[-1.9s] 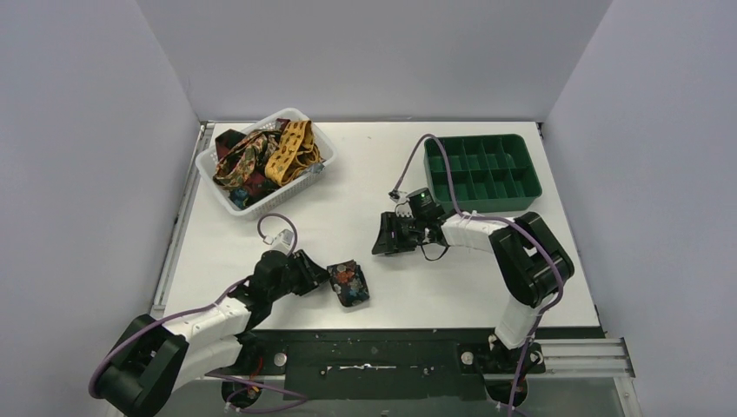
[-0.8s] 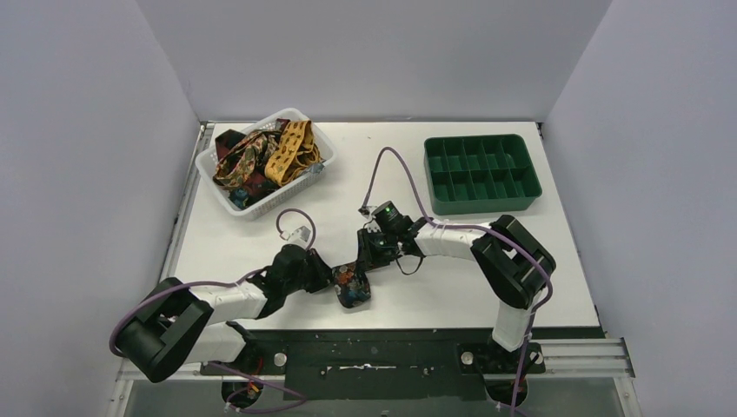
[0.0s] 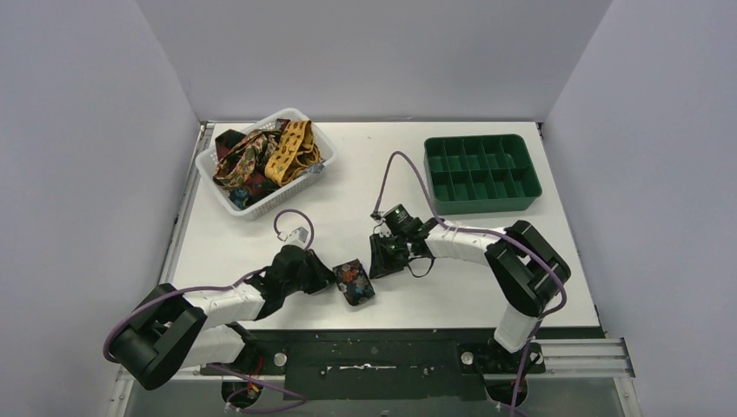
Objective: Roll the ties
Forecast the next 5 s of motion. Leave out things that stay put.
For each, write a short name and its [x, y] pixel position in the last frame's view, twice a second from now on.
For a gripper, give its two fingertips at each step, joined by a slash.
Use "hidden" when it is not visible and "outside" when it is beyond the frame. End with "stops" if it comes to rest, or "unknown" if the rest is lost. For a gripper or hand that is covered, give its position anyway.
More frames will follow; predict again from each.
robot's left gripper: [336, 277]/[337, 276] [339, 276]/[340, 276] [328, 279]/[332, 277] [314, 281]/[325, 273] [315, 264]/[333, 254] [333, 246]/[351, 247] [342, 259]/[356, 259] [346, 266]/[357, 265] [349, 269]/[354, 265] [351, 267]/[354, 260] [354, 268]/[358, 263]
robot's right gripper: [371, 277]/[377, 276] [357, 279]/[362, 278] [375, 257]/[390, 257] [383, 242]/[403, 243] [369, 274]/[386, 282] [359, 278]/[375, 289] [354, 279]/[365, 290] [355, 277]/[359, 282] stops

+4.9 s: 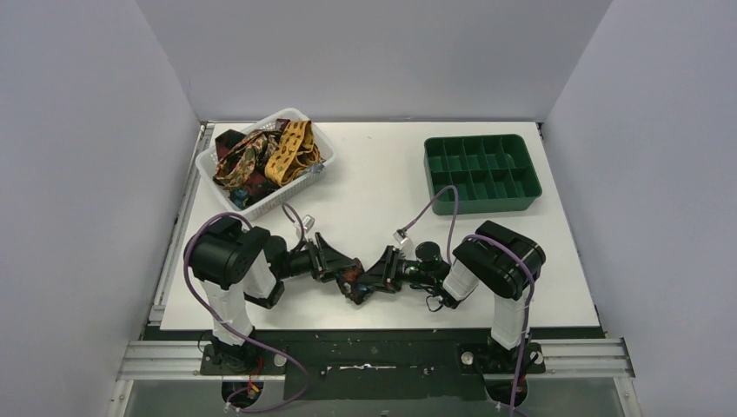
rolled dark floral tie: [355, 281] [357, 280] [356, 280] [355, 281] [354, 281] [354, 281] [354, 282] [355, 282] [356, 281] [359, 266] [364, 251]
robot's left gripper: [352, 268]/[356, 261] [355, 264]/[359, 262] [345, 274]/[353, 270] [334, 270]/[345, 265] [332, 273]/[344, 268] [336, 280]/[348, 274] [344, 284]/[354, 279] [346, 287]/[351, 284] [348, 284]/[352, 283] [349, 268]/[353, 268] [354, 251]/[357, 254]
robot's right gripper: [357, 278]/[361, 281] [357, 277]/[361, 281] [356, 272]/[364, 279] [359, 257]/[375, 262] [364, 278]/[381, 287] [362, 286]/[370, 293] [360, 287]/[367, 293] [360, 286]/[367, 293] [364, 271]/[376, 283] [380, 236]/[395, 236] [370, 240]/[375, 225]

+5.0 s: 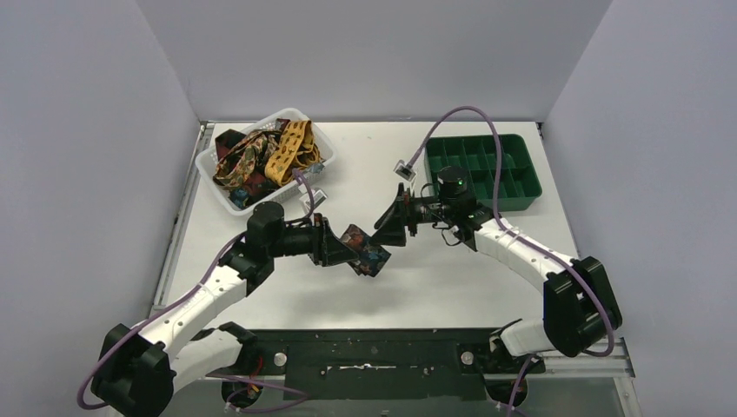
rolled dark floral tie: [365, 251] [366, 253] [366, 253] [365, 254] [372, 249] [413, 199] [447, 169] [447, 179] stops
robot's left gripper: [355, 252]/[358, 254] [354, 256]/[358, 259] [353, 253]/[356, 257] [351, 252]/[354, 257] [335, 234]/[353, 248] [304, 229]/[330, 233] [297, 232]/[325, 236] stops
robot's right gripper: [369, 242]/[373, 226] [359, 270]/[357, 255] [356, 267]/[354, 261] [355, 267]/[353, 264] [357, 269]/[357, 266] [411, 200]/[416, 200] [443, 179]/[450, 179] [444, 185]/[451, 185] stops

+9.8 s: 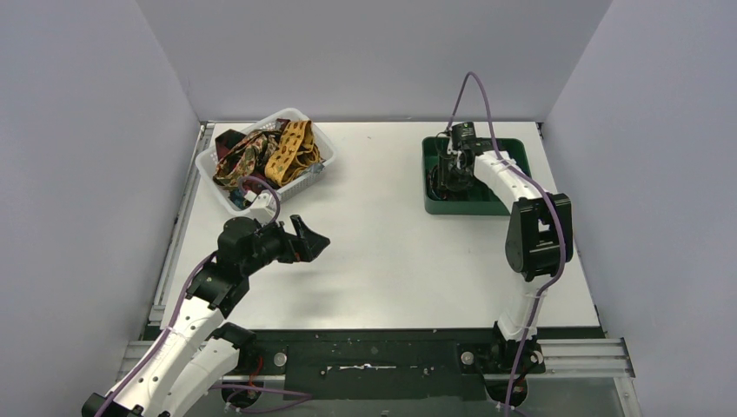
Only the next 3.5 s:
robot's right gripper: [441, 190]/[451, 190] [442, 184]/[459, 184] [445, 188]/[452, 188] [444, 193]/[452, 193] [445, 189]/[449, 189] [444, 189]/[447, 190] [443, 189]/[448, 190] [439, 171]/[471, 172]

